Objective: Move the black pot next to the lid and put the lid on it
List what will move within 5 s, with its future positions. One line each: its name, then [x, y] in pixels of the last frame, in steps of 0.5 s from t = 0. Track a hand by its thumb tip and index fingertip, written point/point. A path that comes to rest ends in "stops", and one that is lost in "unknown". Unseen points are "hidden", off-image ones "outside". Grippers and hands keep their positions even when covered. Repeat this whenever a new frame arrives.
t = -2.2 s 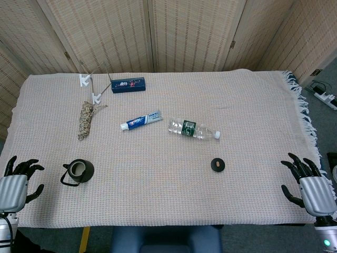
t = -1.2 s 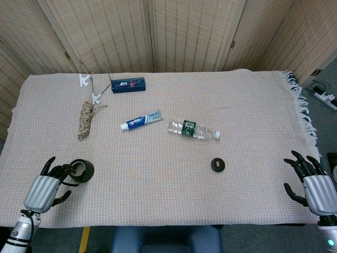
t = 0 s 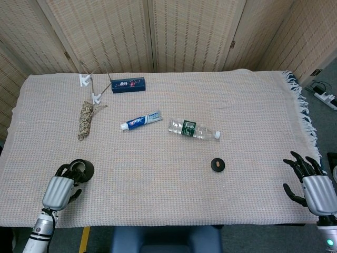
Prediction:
black teapot: [79, 171] [79, 171] [81, 172] [89, 169] [117, 166] [149, 167] [168, 165] [177, 162] [182, 163] stops
left robot hand: [81, 190]/[84, 175] [79, 184]/[82, 174] [78, 176]/[81, 167] [82, 167]/[86, 159] [108, 160]/[113, 153] [144, 160]/[150, 153] [170, 160]/[176, 153] [182, 158]/[189, 150] [186, 157]/[193, 148] [186, 159]/[193, 149] [181, 165]/[188, 150]
right robot hand: [284, 184]/[283, 160] [284, 184]/[283, 160] [284, 183]/[283, 159] [285, 183]/[284, 159] [286, 184]/[286, 161] [288, 185]/[288, 162] [289, 186]/[289, 162] [291, 186]/[291, 162] stops

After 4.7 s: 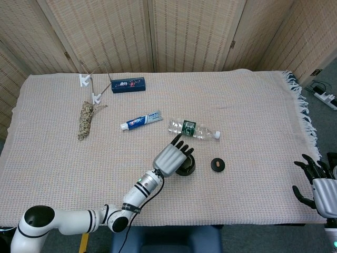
round black lid: [217, 165] [217, 165] [217, 165] [217, 165] [217, 165] [217, 165] [217, 165] [211, 161] [195, 158] [184, 161] [184, 161]
left robot hand: [186, 161]/[193, 149] [178, 168]/[184, 151] [137, 162]/[145, 140] [99, 161]/[106, 136] [77, 165]/[80, 141] [74, 168]/[78, 144] [74, 168]/[78, 144] [73, 168]/[76, 144] [72, 168]/[75, 144] stops
right robot hand: [293, 186]/[294, 162] [292, 186]/[292, 162] [273, 181]/[269, 157] [252, 177]/[243, 154] [232, 174]/[221, 153] [223, 173]/[213, 156] [220, 171]/[212, 158] [212, 166]/[205, 155] [197, 162]/[189, 151] [187, 165]/[178, 153] [190, 168]/[176, 150]

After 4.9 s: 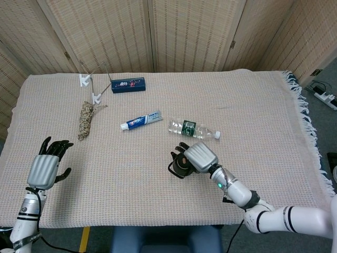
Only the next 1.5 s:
left robot hand: [70, 168]/[73, 144] [70, 169]/[74, 145] [67, 168]/[70, 144] [53, 173]/[54, 148]
right robot hand: [189, 167]/[175, 149] [194, 172]/[181, 154] [204, 169]/[191, 150] [243, 171]/[236, 145]

